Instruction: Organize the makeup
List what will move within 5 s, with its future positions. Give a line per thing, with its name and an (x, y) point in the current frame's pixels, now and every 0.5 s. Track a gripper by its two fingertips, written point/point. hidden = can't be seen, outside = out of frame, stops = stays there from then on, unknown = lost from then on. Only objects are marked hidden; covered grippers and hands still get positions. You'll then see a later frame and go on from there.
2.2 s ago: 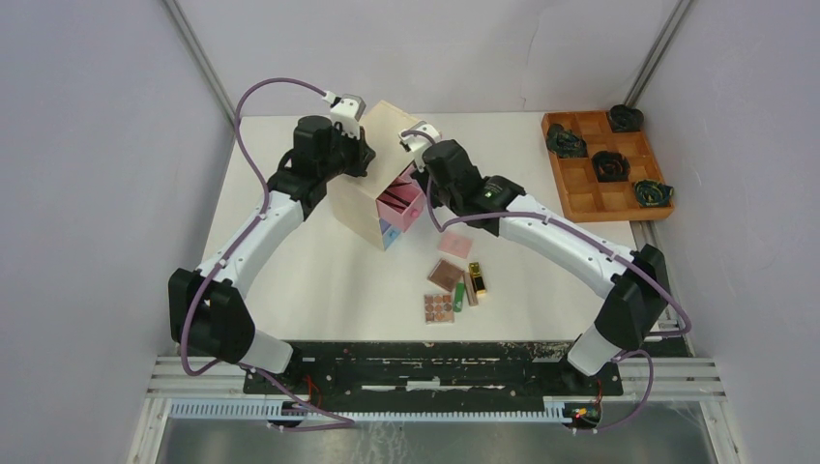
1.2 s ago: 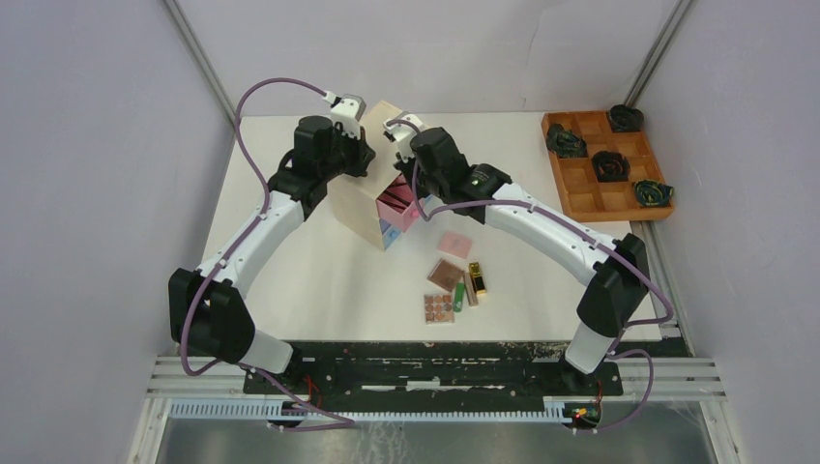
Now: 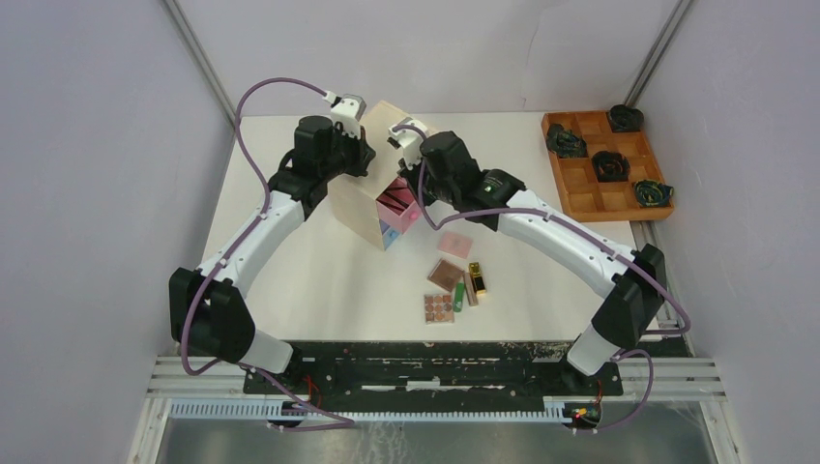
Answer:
robot's right gripper: (409, 183)/(409, 183) (405, 191)/(405, 191) (413, 180)/(416, 178) (432, 200)/(432, 200) (420, 210)/(420, 210) (397, 202)/(397, 202) (398, 198)/(398, 198) (441, 211)/(461, 197) (443, 218)/(473, 201) (420, 204)/(439, 191) (408, 197)/(424, 186)

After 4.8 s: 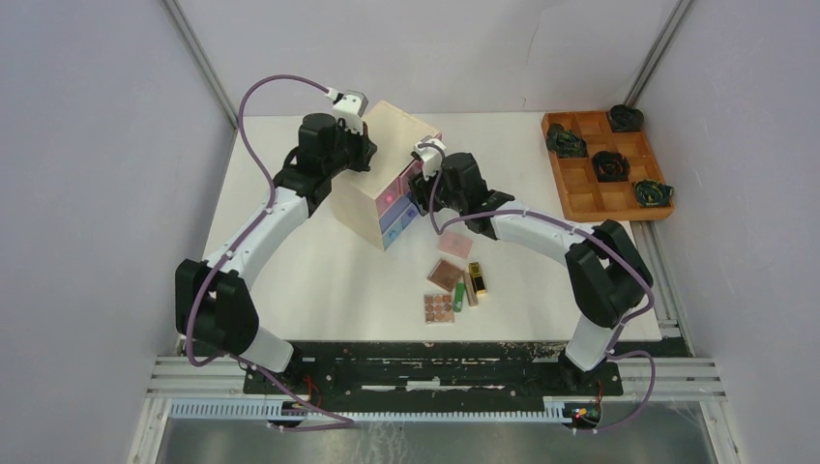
robot's right gripper: (410, 196)/(426, 185) (406, 196)/(421, 186) (408, 199)/(417, 193) (413, 199)/(417, 196) (429, 208)/(433, 206) (452, 226)/(453, 226) (451, 239)/(479, 224) (455, 252)/(486, 239) (437, 280)/(466, 261) (414, 311)/(443, 294) (418, 308)/(449, 298)

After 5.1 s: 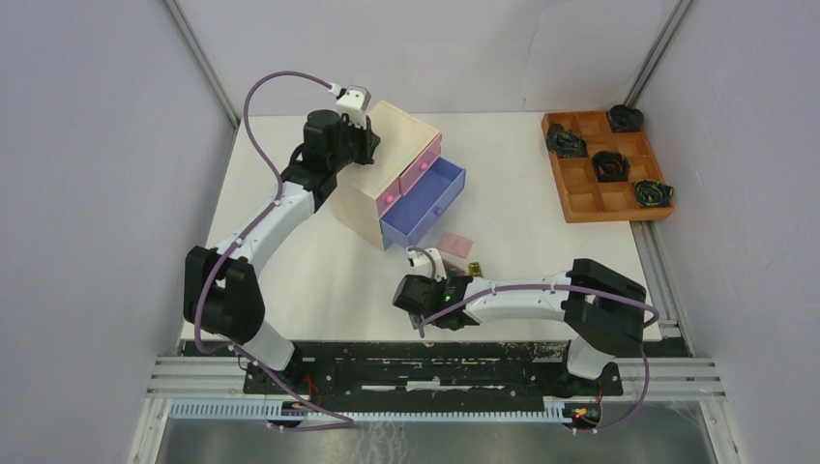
pink compact: (455, 244) (458, 229) (480, 129) (482, 118) stops
brown square compact: (446, 274) (446, 268) (448, 224) stops
black and gold lipstick: (478, 279) (493, 273) (592, 229) (596, 229) (596, 229) (596, 229) (596, 229) hidden hidden hidden (596, 229)
robot's right gripper: (420, 310)/(451, 300) (430, 307)/(442, 303) (436, 305)/(437, 305) (437, 305)/(438, 305) (434, 305)/(444, 301) (435, 289)/(472, 275) (494, 229)/(538, 225) (504, 198)/(544, 197) (555, 236)/(589, 252) (586, 252)/(614, 278) (612, 254)/(632, 286)

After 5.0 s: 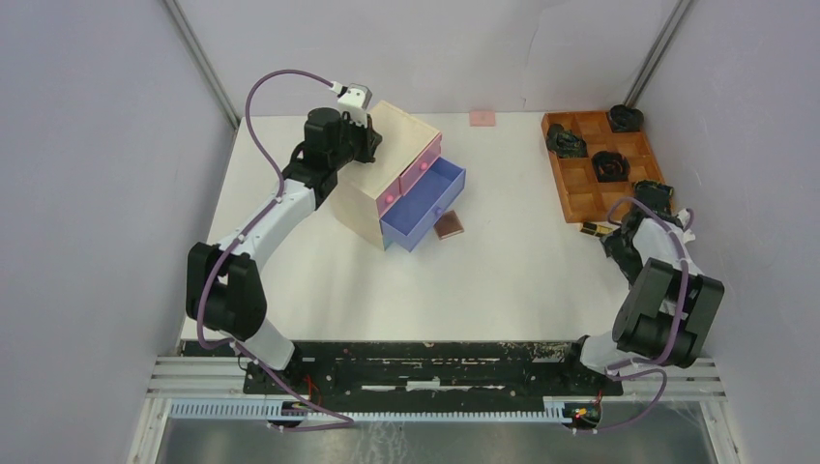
multi-pan eyeshadow palette: hidden (621, 253) (622, 252) (624, 249) (630, 245) (628, 242) (604, 226) (524, 184) (446, 173) (432, 185) (422, 194)
robot's right gripper: (612, 255)/(632, 286) (613, 245)/(632, 275) (618, 241)/(637, 272) (618, 236)/(637, 265) (618, 234)/(632, 255) (625, 245)/(627, 248) (600, 221)/(603, 224) (499, 181)/(503, 183) (436, 168)/(440, 169) (427, 176)/(442, 179) (432, 174)/(455, 173)

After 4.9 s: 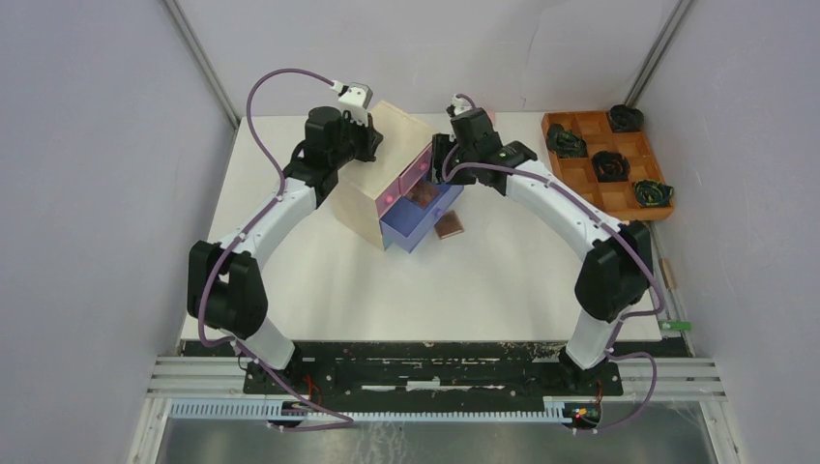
cream mini drawer cabinet: (386, 176) (386, 176) (386, 176) (386, 176) (384, 173) (379, 168) (375, 163) stops
small pink drawer: (386, 196) (386, 196) (386, 196) (386, 196) (383, 194) (375, 189) (369, 183) stops
wide blue drawer: (423, 204) (423, 204) (423, 204) (423, 204) (421, 202) (412, 198) (404, 191) stops
brown square compact: (448, 224) (448, 224) (448, 224) (448, 224) hidden hidden hidden hidden hidden hidden (409, 177)
multi-pan eyeshadow palette: (422, 194) (422, 194) (422, 194) (422, 194) (420, 192) (412, 188) (405, 180) stops
robot's right gripper: (428, 175)/(447, 176) (466, 230)/(502, 224) (452, 235)/(485, 229) (440, 233)/(472, 226) (433, 231)/(465, 222) (421, 229)/(452, 221) (420, 217)/(452, 215) (432, 216)/(453, 217) (456, 223)/(481, 221) (410, 159)/(437, 154) (399, 175)/(423, 168)

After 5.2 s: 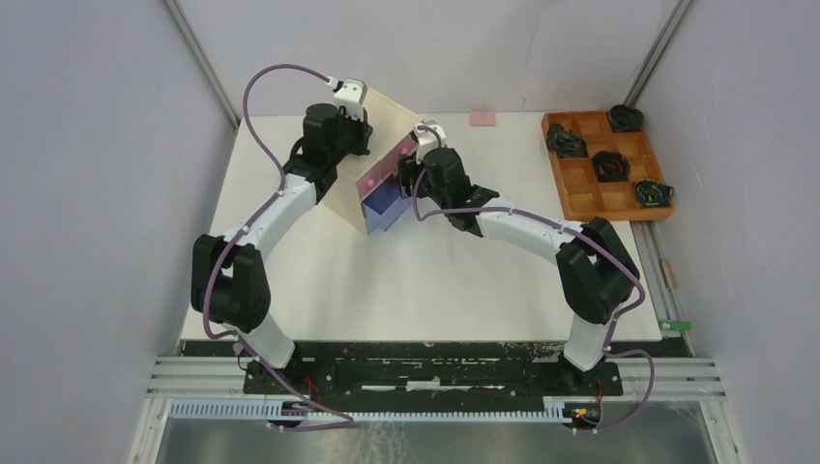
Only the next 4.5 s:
brown square compact: (409, 177) (402, 179) (392, 179) stops
robot's right gripper: (398, 176)/(421, 169) (397, 163)/(421, 152) (382, 185)/(402, 171) (376, 186)/(402, 168) (385, 184)/(415, 166) (411, 169)/(419, 164) (411, 156)/(411, 156) (412, 160)/(412, 160) (409, 169)/(409, 169) (411, 172)/(411, 172)

